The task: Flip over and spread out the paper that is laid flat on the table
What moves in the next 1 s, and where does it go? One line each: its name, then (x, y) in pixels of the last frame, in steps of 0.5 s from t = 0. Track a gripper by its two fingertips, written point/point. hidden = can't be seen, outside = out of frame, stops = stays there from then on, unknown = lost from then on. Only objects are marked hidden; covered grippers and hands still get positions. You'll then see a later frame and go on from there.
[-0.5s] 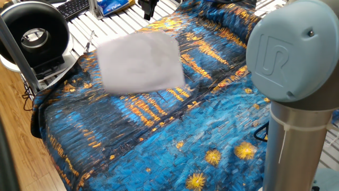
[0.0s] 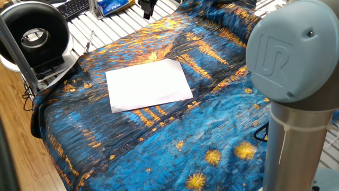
gripper: (145, 19)/(148, 15) (151, 11)/(151, 11) (158, 3)/(158, 3)

